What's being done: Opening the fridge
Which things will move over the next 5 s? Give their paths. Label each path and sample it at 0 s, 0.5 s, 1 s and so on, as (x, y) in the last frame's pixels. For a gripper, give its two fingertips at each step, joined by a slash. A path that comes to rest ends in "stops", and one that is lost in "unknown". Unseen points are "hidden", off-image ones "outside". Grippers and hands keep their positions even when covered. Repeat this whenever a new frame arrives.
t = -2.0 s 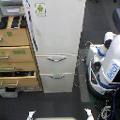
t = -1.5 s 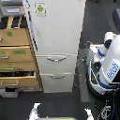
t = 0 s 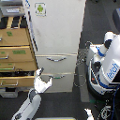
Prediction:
left gripper: (43, 68)/(51, 77) (43, 58)/(52, 65) (43, 45)/(52, 52) (39, 31)/(48, 35) (34, 30)/(44, 35) (29, 35)/(39, 38) (28, 35)/(38, 37) (31, 35)/(36, 37) (31, 36)/(35, 37) (32, 37)/(34, 38) (32, 38)/(35, 39)

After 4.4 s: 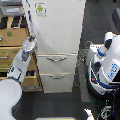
white fridge door: (55, 25) (55, 25) (54, 30) (55, 36) (63, 42) (74, 46) (87, 47) (92, 47) (94, 47) (95, 47) (95, 47)
left gripper: (32, 37)/(34, 37) (32, 38)/(35, 39) (25, 43)/(27, 44) outside outside (9, 68)/(16, 74) (20, 58)/(29, 66) (27, 48)/(35, 57) (29, 41)/(38, 51) (40, 36)/(48, 47) (77, 43)/(85, 55)

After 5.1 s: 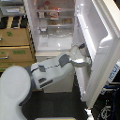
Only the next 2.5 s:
white fridge door: (95, 47) (101, 42) (103, 37) (103, 35) stops
left gripper: (84, 45)/(92, 57) (103, 45)/(112, 55) (115, 56)/(118, 69) (109, 62)/(116, 76) (85, 58)/(91, 72) (62, 59)/(68, 72)

